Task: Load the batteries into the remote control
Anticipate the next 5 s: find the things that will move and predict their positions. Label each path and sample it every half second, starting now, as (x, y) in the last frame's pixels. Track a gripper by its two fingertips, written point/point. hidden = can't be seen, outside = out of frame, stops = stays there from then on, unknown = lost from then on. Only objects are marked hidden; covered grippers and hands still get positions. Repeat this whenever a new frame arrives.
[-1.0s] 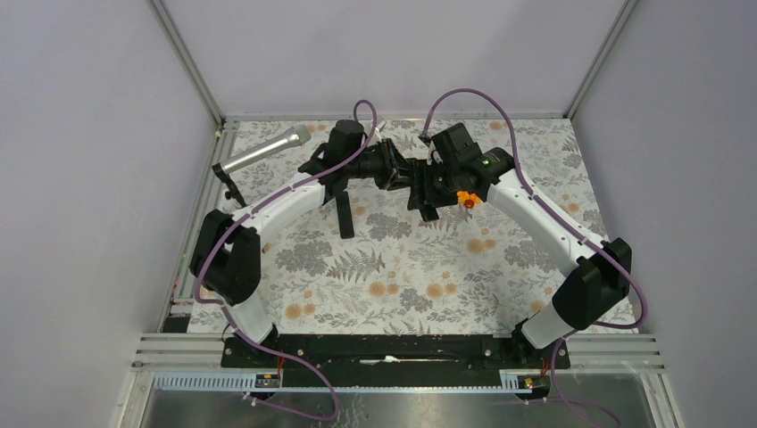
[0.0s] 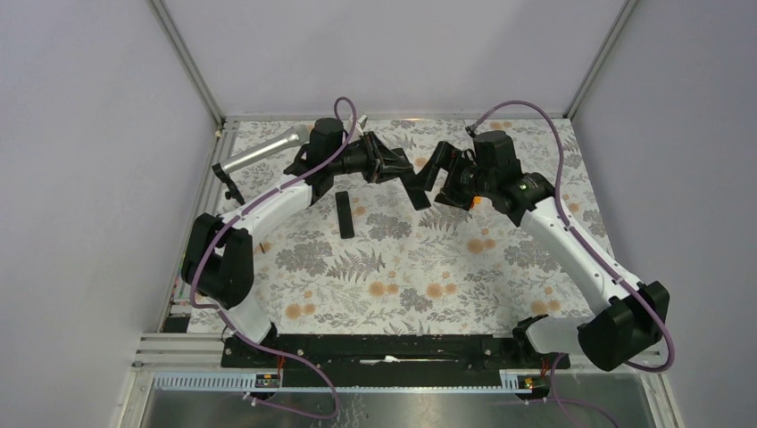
black remote control: (410, 179) (412, 168) (415, 161) (423, 157) (428, 155) (428, 155) (425, 147) (424, 139) (423, 137) (422, 136) (417, 140)
robot's left gripper: (410, 169)/(412, 166) (412, 158)/(413, 155) (413, 151)/(413, 148) (425, 151)/(425, 147) (427, 145)/(427, 141) (427, 144)/(426, 140) (424, 138)/(424, 134) (424, 128)/(424, 123) (425, 128)/(424, 124) (424, 125)/(422, 121) (418, 128)/(418, 123)
robot's right gripper: (409, 184)/(434, 197) (419, 173)/(434, 191) (422, 163)/(429, 173) (426, 152)/(430, 158) (431, 149)/(433, 154) (432, 148)/(434, 153) (426, 141)/(428, 145) (427, 132)/(428, 136) (427, 132)/(429, 136) (422, 127)/(424, 132) (417, 130)/(422, 138)

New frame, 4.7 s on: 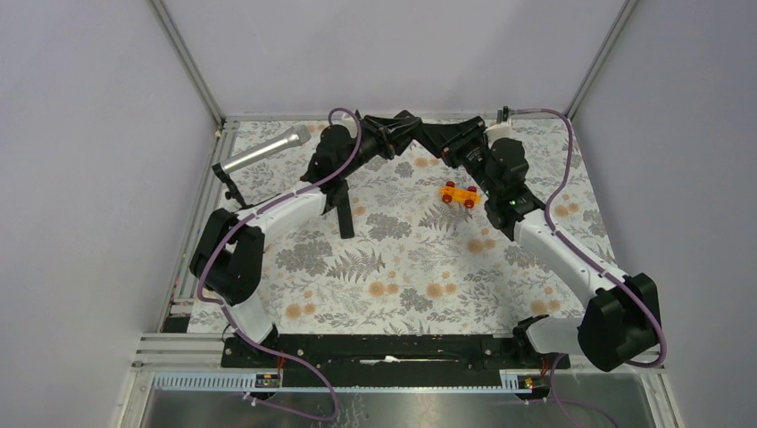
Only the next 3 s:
black remote control: (421, 135) (415, 143) (408, 160) (408, 169) (413, 170) (431, 225) (427, 229)
robot's left gripper: (423, 125)/(422, 120) (416, 132)/(416, 128) (413, 149)/(413, 147) (414, 157)/(414, 155) (401, 164)/(414, 154) (348, 159)/(374, 157) (314, 170)/(345, 170)
robot's right gripper: (422, 126)/(424, 131) (415, 134)/(424, 147) (422, 147)/(432, 156) (404, 183)/(405, 184) (405, 183)/(406, 184) (431, 235)/(435, 234) (432, 235)/(435, 234)

